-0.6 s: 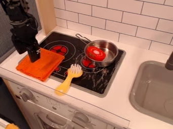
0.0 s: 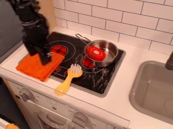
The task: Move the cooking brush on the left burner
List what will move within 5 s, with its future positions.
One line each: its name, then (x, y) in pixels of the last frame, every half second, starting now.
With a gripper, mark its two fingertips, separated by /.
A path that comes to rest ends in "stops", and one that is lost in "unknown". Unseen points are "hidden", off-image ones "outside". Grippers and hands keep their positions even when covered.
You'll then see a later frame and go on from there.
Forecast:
yellow brush with white bristles: (69, 79) (67, 79) (66, 80) (64, 81) (64, 81) (62, 79) (63, 79) (56, 66) (46, 49) (49, 40) (56, 38)
black robot gripper: (32, 55)/(45, 65) (46, 60)/(58, 72) (60, 65)/(72, 79) (70, 70)/(81, 85) (67, 71)/(76, 84) (65, 73)/(73, 84) (68, 75)/(74, 84) (61, 62)/(67, 70) (49, 45)/(57, 51) (51, 38)/(58, 42) (55, 35)/(64, 39)

